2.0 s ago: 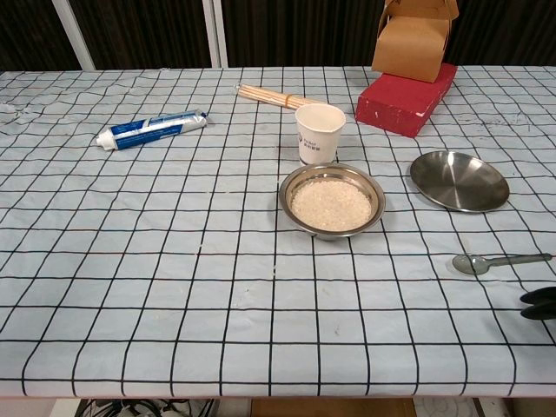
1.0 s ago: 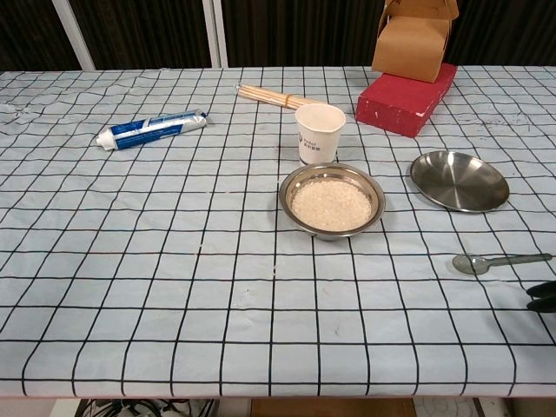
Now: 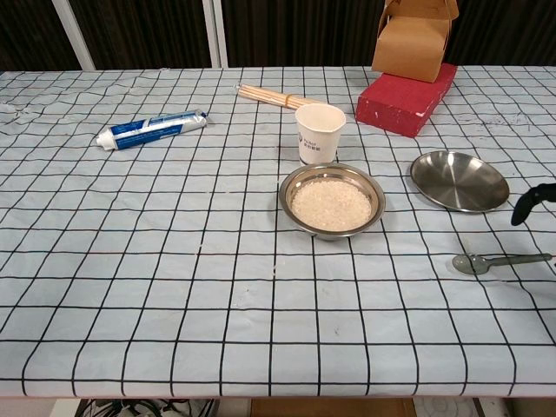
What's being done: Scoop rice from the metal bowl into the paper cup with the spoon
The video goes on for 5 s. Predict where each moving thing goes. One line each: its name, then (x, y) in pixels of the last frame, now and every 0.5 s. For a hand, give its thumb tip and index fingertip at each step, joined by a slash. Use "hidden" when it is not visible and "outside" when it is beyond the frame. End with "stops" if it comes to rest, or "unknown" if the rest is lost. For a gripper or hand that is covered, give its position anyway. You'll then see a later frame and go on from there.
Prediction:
translucent gray plastic spoon: (495, 262) (495, 262) (495, 262) (495, 262) (495, 263) (496, 264) (495, 267) (496, 248) (474, 183) (430, 141) (399, 140)
five-fingered robot hand: (554, 266)/(514, 222) (533, 255)/(511, 230) (536, 260)/(522, 242) (538, 265)/(524, 247) (537, 269)/(527, 254) (536, 269)/(530, 258) (535, 269)/(531, 260) (538, 247)/(532, 237) (517, 177)/(511, 167) (473, 127)/(467, 117) (439, 121)/(432, 111)

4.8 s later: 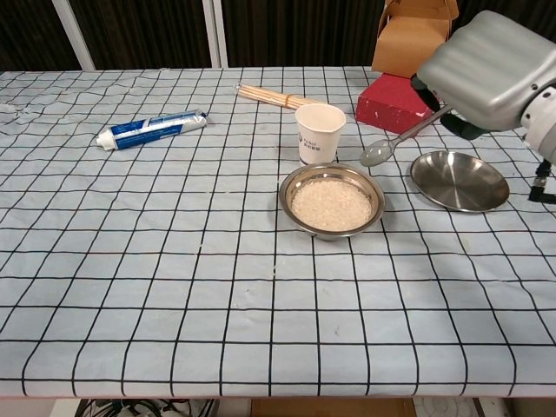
translucent gray plastic spoon: (402, 138) (394, 142) (384, 162) (374, 174) (366, 185) (361, 194) (363, 202) (365, 203) (366, 203) (367, 202) (367, 197)
five-fingered robot hand: (443, 119)/(436, 109) (433, 123)/(425, 114) (416, 146)/(407, 136) (397, 162)/(389, 153) (382, 179)/(374, 171) (376, 193)/(369, 184) (388, 194)/(380, 185) (398, 192)/(390, 182) (402, 193)/(397, 183) (402, 192)/(399, 182) (403, 189)/(401, 179)

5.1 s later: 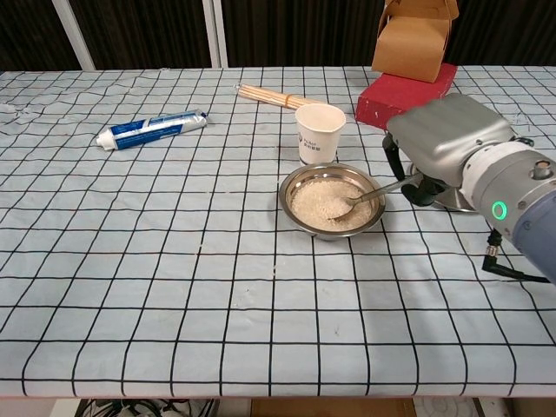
translucent gray plastic spoon: (367, 196) (361, 196) (362, 192) (362, 189) (355, 169) (343, 128) (346, 106) (355, 108) (358, 101) (359, 98) (358, 96)
five-fingered robot hand: (404, 189)/(401, 179) (401, 195)/(400, 184) (403, 192)/(402, 182) (402, 190)/(402, 180) (397, 171)/(397, 161) (386, 130)/(385, 121) (386, 108)/(387, 100) (394, 106)/(394, 98) (396, 94)/(394, 85) (397, 84)/(393, 76) (385, 82)/(378, 74)

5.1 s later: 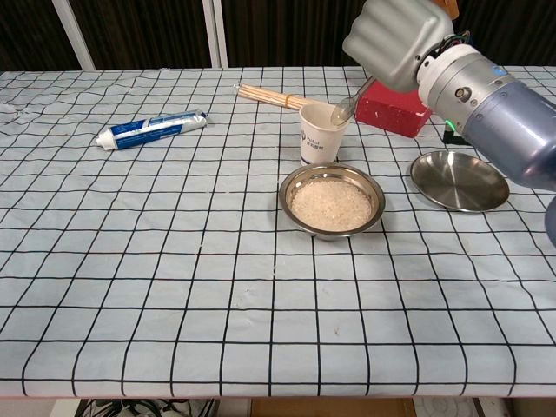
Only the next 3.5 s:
translucent gray plastic spoon: (358, 96) (351, 102) (346, 91) (425, 86) (477, 131) (485, 169) (473, 174) (473, 174)
five-fingered robot hand: (381, 82)/(374, 74) (365, 93)/(359, 85) (361, 78)/(354, 71) (466, 66)/(459, 56) (520, 118)/(516, 107) (525, 163)/(523, 153) (533, 169)/(506, 120) outside

